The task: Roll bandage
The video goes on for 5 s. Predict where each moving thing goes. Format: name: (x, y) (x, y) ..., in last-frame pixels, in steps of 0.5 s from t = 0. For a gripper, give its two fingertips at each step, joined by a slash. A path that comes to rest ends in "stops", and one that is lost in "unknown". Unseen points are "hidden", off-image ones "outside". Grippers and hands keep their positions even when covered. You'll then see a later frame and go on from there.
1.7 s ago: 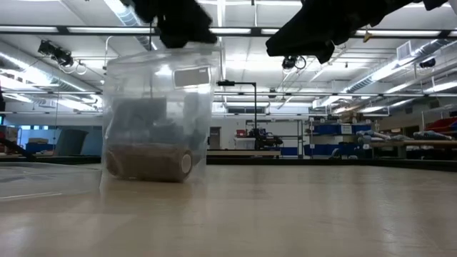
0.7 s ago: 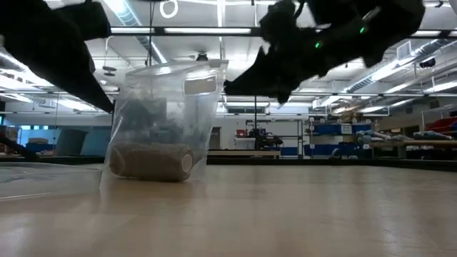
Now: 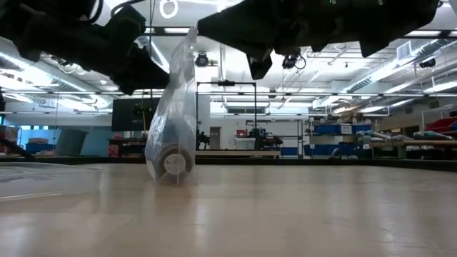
clear zip bag: (174, 116) (179, 118) (179, 118) (178, 122) (172, 117) (158, 119) (160, 120) (161, 121) (164, 124) (165, 123) (207, 146)
brown bandage roll: (174, 163) (175, 164) (175, 164) (175, 164) (169, 163) (152, 163) (152, 163) (152, 163) (153, 163) (154, 163) (177, 160)
robot's left gripper: (179, 86)/(179, 86) (180, 48)/(180, 48) (148, 35)/(148, 35) (124, 27)/(124, 27) (123, 26)/(123, 26) (125, 23)/(124, 23) (143, 36)/(128, 24) (159, 53)/(150, 43) (144, 61)/(133, 50) (148, 60)/(139, 51) (143, 57)/(132, 46)
robot's right gripper: (198, 30)/(198, 31) (219, 20)/(216, 26) (223, 47)/(212, 36) (206, 68)/(193, 55) (189, 52)/(188, 51) (188, 45)/(188, 45) (243, 66)/(241, 66) (197, 63)/(197, 64) (231, 84)/(231, 84) (183, 60)/(183, 61) (234, 96)/(234, 96)

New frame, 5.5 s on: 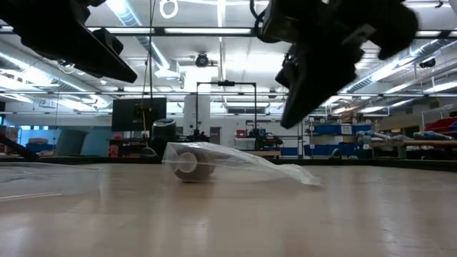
clear zip bag: (232, 163) (232, 163) (232, 163) (231, 163) (228, 163) (225, 163) (206, 131) (182, 91) (158, 51) (170, 50) (186, 57)
brown bandage roll: (193, 162) (193, 162) (193, 162) (192, 162) (189, 161) (186, 161) (165, 130) (139, 93) (114, 55) (130, 64) (153, 82)
robot's left gripper: (135, 80)/(123, 73) (153, 107)/(145, 110) (210, 87)/(198, 93) (249, 143)/(236, 152) (280, 159)/(276, 176) (267, 175)/(265, 180) (245, 87)/(245, 87) (199, 8)/(199, 8) outside outside outside
robot's right gripper: (287, 126)/(285, 127) (290, 165)/(281, 160) (334, 152)/(327, 144) (338, 96)/(335, 92) (336, 84)/(335, 80) (335, 85)/(334, 81) (341, 63)/(338, 62) (279, 4)/(277, 13) outside outside outside

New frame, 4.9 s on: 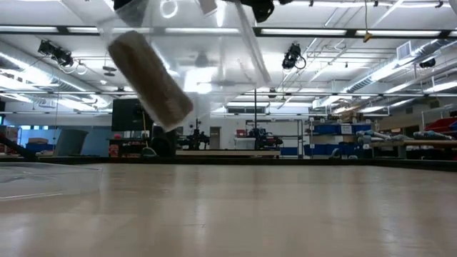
clear zip bag: (186, 57) (189, 59) (192, 59) (192, 60) (194, 62) (200, 64) (206, 63) (204, 59) (194, 53) (189, 44) (184, 34)
brown bandage roll: (151, 81) (162, 89) (168, 91) (167, 89) (169, 92) (174, 95) (179, 95) (179, 91) (173, 86) (170, 72) (166, 58)
robot's right gripper: outside outside (211, 8)/(211, 8) (210, 6)/(210, 6) (215, 8)/(214, 11) outside outside outside (227, 3)/(227, 3) (247, 36)/(247, 36) (248, 25)/(248, 28)

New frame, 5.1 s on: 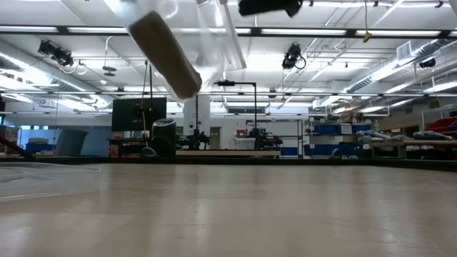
clear zip bag: (183, 32) (187, 26) (182, 21) (185, 14) (186, 12) (187, 9) (199, 29) (210, 46) (208, 45) (199, 44) (202, 51)
brown bandage roll: (166, 55) (170, 43) (162, 35) (165, 27) (165, 26) (167, 23) (191, 51) (204, 78) (194, 80) (182, 76) (186, 84)
robot's left gripper: outside outside outside outside outside outside outside outside (203, 2)/outside outside outside
robot's right gripper: (241, 10)/(242, 16) outside outside (236, 19)/(236, 19) outside/(240, 5) outside/(229, 3) outside (241, 10)/(241, 10) (244, 10)/(244, 10) (242, 11)/(242, 11) (244, 25)/(244, 25)

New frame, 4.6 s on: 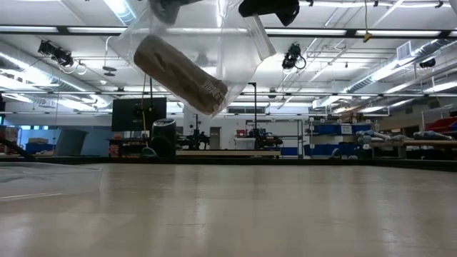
clear zip bag: (197, 44) (202, 52) (205, 57) (208, 61) (209, 63) (210, 63) (213, 63) (212, 61) (214, 60) (217, 59) (217, 52)
brown bandage roll: (181, 75) (187, 86) (186, 90) (185, 94) (183, 97) (182, 97) (185, 98) (182, 95) (185, 95) (187, 94) (190, 89)
robot's left gripper: outside outside outside outside outside (218, 1)/(218, 1) (218, 0)/(218, 0) outside outside outside outside
robot's right gripper: (242, 12)/(242, 12) (244, 26)/(244, 26) (244, 25)/(244, 27) outside/(241, 1) (230, 2)/(231, 14) (230, 13)/(230, 15) (238, 19)/(238, 20) (245, 25)/(245, 26) (256, 32)/(256, 33) (275, 45)/(275, 47) (292, 54)/(292, 55)

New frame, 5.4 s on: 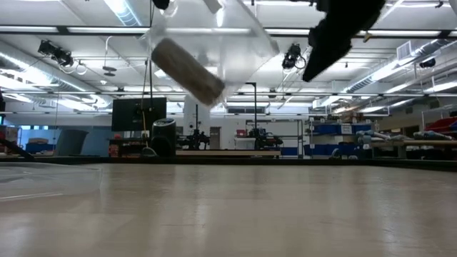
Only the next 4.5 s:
clear zip bag: (211, 36) (213, 37) (229, 29) hidden hidden hidden hidden hidden (421, 89) (373, 95)
brown bandage roll: (188, 71) (185, 74) (206, 65) hidden hidden hidden hidden hidden (428, 87) (378, 93)
clear plastic bin of supplies: hidden hidden hidden hidden hidden hidden hidden hidden (403, 106) (378, 110)
robot's right gripper: (315, 61)/(307, 76) (274, 0)/(273, 18) outside/(243, 3) outside outside outside outside outside (379, 104)/(379, 104) (297, 89)/(297, 89)

